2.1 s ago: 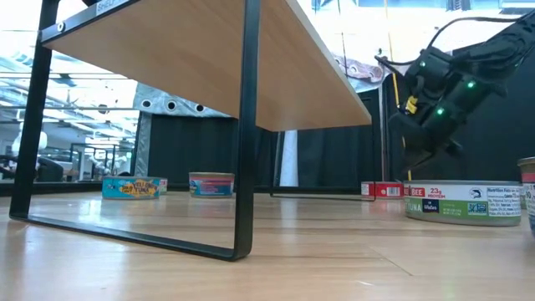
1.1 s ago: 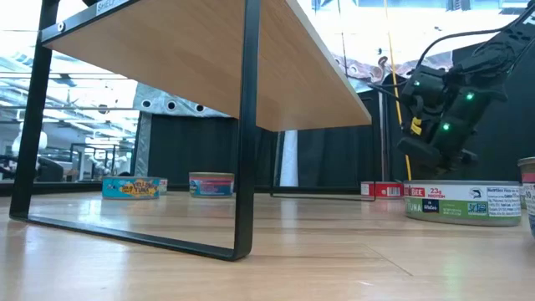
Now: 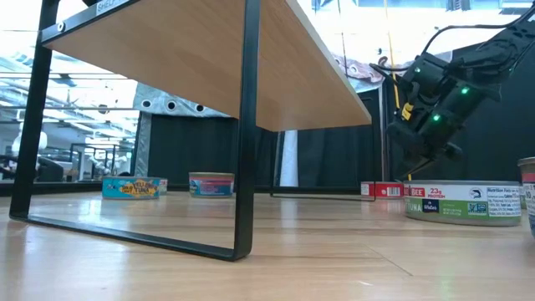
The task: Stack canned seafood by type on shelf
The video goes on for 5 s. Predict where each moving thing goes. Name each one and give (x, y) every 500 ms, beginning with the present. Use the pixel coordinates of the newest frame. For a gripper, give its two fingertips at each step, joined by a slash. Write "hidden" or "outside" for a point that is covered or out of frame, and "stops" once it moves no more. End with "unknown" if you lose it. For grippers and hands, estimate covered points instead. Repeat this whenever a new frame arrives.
red seafood can: (382, 190) (380, 190) (397, 178) (385, 177) (385, 177) (395, 178) (407, 179) (416, 153) (425, 120) (419, 74) hidden
right gripper: (394, 178)/(397, 180) (401, 180)/(405, 181) (423, 186)/(427, 187) (412, 140)/(417, 141) (381, 121)/(386, 124) (387, 142)/(392, 143) (401, 173)/(407, 172) (410, 153)/(417, 150) (419, 119)/(426, 117) (412, 70)/(420, 70) outside

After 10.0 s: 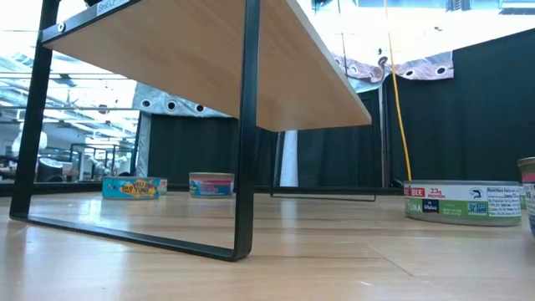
left gripper: outside (139, 120)/(142, 120) (115, 175)/(119, 174) (115, 174)/(118, 173) (115, 173)/(118, 172) (116, 171)/(119, 170) (114, 175)/(117, 174) (115, 176)/(118, 174) (112, 173)/(116, 172) (105, 177)/(109, 176) (100, 178)/(103, 177)

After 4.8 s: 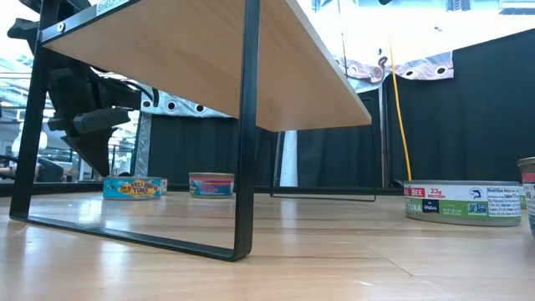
blue yellowfin tuna can: (132, 188) (124, 178) (114, 172) (125, 188) (125, 188) (128, 188) (131, 188) (139, 188) (141, 188) (144, 188) (146, 188)
left gripper: (104, 177)/(108, 176) (93, 180)/(96, 178) (79, 189)/(82, 187) (79, 189)/(82, 187) (98, 171)/(102, 170) (99, 174)/(104, 172) (101, 177)/(105, 175) (95, 186)/(99, 184) (113, 169)/(118, 167) (114, 174)/(118, 172) (111, 181)/(114, 180)

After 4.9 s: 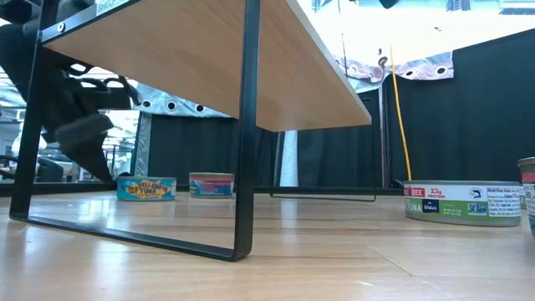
blue yellowfin tuna can: (146, 188) (146, 188) (146, 188) (144, 188) (140, 189) (136, 189) (136, 189) (132, 189) (123, 189) (114, 189) (114, 189)
left gripper: (110, 183)/(113, 181) (115, 174)/(119, 172) (125, 172)/(129, 169) (125, 179)/(129, 177) (120, 179)/(124, 177) (114, 177)/(119, 175) (111, 176)/(116, 173) (104, 177)/(109, 174) (91, 175)/(97, 173) (79, 174)/(84, 171) (78, 175)/(84, 173)

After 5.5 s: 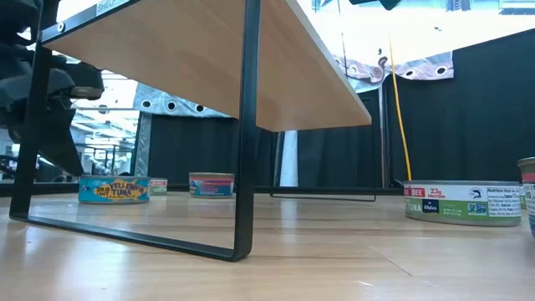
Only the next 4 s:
blue yellowfin tuna can: (114, 189) (116, 189) (116, 189) (116, 188) (115, 187) (87, 174) (75, 169) stops
left gripper: (78, 176)/(83, 174) (84, 170)/(89, 166) (85, 173)/(91, 170) (84, 175)/(89, 172) (82, 176)/(88, 174) (48, 168)/(54, 166) (51, 126)/(58, 122) (55, 118)/(70, 100) (48, 135)/(68, 127)

